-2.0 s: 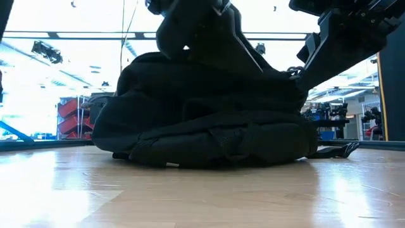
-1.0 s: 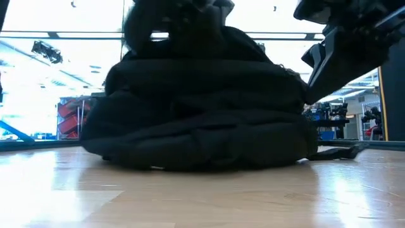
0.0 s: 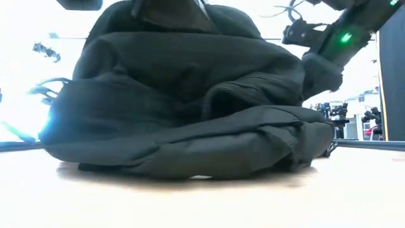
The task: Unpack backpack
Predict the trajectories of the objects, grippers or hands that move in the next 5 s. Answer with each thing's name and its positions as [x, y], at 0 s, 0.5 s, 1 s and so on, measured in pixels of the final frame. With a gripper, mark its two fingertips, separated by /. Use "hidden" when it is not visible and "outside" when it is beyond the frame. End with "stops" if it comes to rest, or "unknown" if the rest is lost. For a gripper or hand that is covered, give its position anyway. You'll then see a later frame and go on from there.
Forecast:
black backpack: [185, 101] [180, 104] [180, 111] [189, 114] [185, 107] [182, 101] [182, 98] [190, 112] [190, 116] [185, 114] [180, 112]
robot's left gripper: [217, 38]/[217, 38] [208, 53]/[208, 53] [221, 73]/[221, 73] [241, 74]/[241, 74] [217, 38]/[217, 38] [221, 23]/[221, 23] [192, 18]/[192, 18] [162, 49]/[162, 49] [145, 61]/[145, 61] [146, 85]/[146, 85] [147, 85]/[147, 85]
robot's right gripper: [287, 105]/[287, 105] [281, 93]/[281, 90] [294, 56]/[286, 53] [299, 97]/[290, 92] [290, 86]/[280, 82] [272, 130]/[266, 121] [282, 139]/[282, 139] [317, 151]/[317, 151] [316, 148]/[314, 146] [280, 95]/[271, 91] [235, 40]/[237, 41]

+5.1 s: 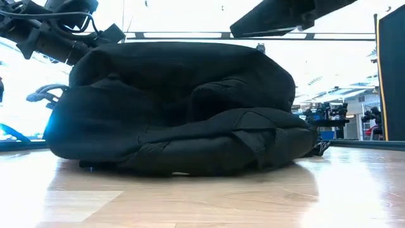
black backpack: [179, 112] [180, 118] [182, 120] [182, 117] [180, 119] [179, 121] [178, 123] [176, 124] [174, 124] stops
robot's right gripper: [234, 30]/[234, 34] [230, 62]/[231, 64] [285, 119]/[268, 115] [245, 75]/[241, 73] [257, 144]/[248, 121] [249, 131]/[249, 107] [244, 135]/[246, 115] [240, 125]/[241, 119] [240, 117]/[240, 117] [238, 69]/[238, 69] [213, 91]/[216, 87]

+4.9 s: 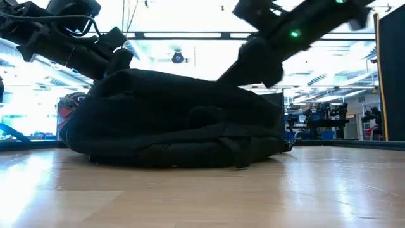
black backpack: [173, 122] [171, 124] [165, 123] [165, 123] [165, 123] [165, 123] [165, 123] [165, 123] [167, 122] [173, 121] [180, 120]
robot's left gripper: [148, 90]/[148, 90] [149, 90]/[149, 90] [149, 91]/[149, 91] [149, 91]/[149, 91] [149, 92]/[149, 92] [151, 93]/[151, 93] [154, 102]/[154, 102] stops
robot's right gripper: [215, 87]/[217, 84] [213, 128]/[218, 118] [217, 132]/[222, 125] [216, 124]/[216, 124] [225, 89]/[225, 89] [226, 65]/[226, 65] [203, 112]/[207, 113] [205, 152]/[214, 146] [224, 147]/[226, 144] [224, 115]/[228, 113] [224, 121]/[233, 125]

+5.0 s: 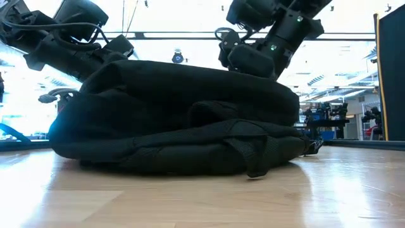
black cable: hidden hidden hidden hidden [289, 67] hidden [286, 87] hidden hidden hidden hidden
robot's right gripper: [224, 121]/[233, 125] [220, 156]/[233, 155] [225, 147]/[233, 146] [239, 132]/[243, 134] [255, 78]/[256, 87] [258, 80]/[257, 82] [260, 103]/[259, 115] [267, 115]/[267, 128] [275, 104]/[271, 122] [273, 105]/[270, 123] [267, 114]/[264, 136]

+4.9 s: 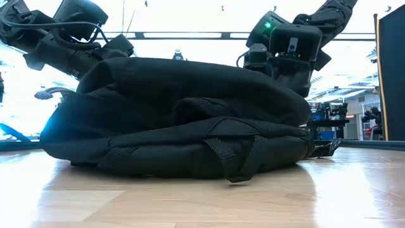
black backpack: [177, 121] [166, 122] [166, 120] [166, 120] [166, 120] [166, 120] [166, 120] [166, 120] [167, 120] [168, 120] [171, 120]
blue smartphone: hidden hidden [240, 46] [282, 86] [324, 130] [347, 149] [351, 151] stops
robot's right gripper: [269, 110]/[266, 132] [254, 123]/[253, 126] [264, 60]/[264, 61] [300, 89]/[300, 89] [342, 130]/[342, 130] [362, 150]/[356, 140] [306, 113]/[298, 102] [254, 124]/[246, 117] [244, 129]/[235, 120] [247, 138]/[238, 130] [246, 156]/[242, 153]

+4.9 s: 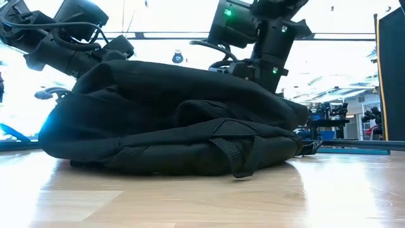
black backpack: [170, 120] [176, 120] [180, 120] [180, 121] [182, 121] [189, 121] [185, 120] stops
black cable: hidden hidden hidden hidden hidden hidden hidden [270, 49] [265, 41] [273, 39] [285, 41]
robot's right gripper: [245, 156]/[239, 151] [253, 114]/[253, 114] [253, 89]/[252, 88] [252, 129]/[237, 121] [256, 162]/[251, 159] [261, 123]/[261, 122] [261, 83]/[261, 83] [262, 18]/[262, 18] outside outside outside

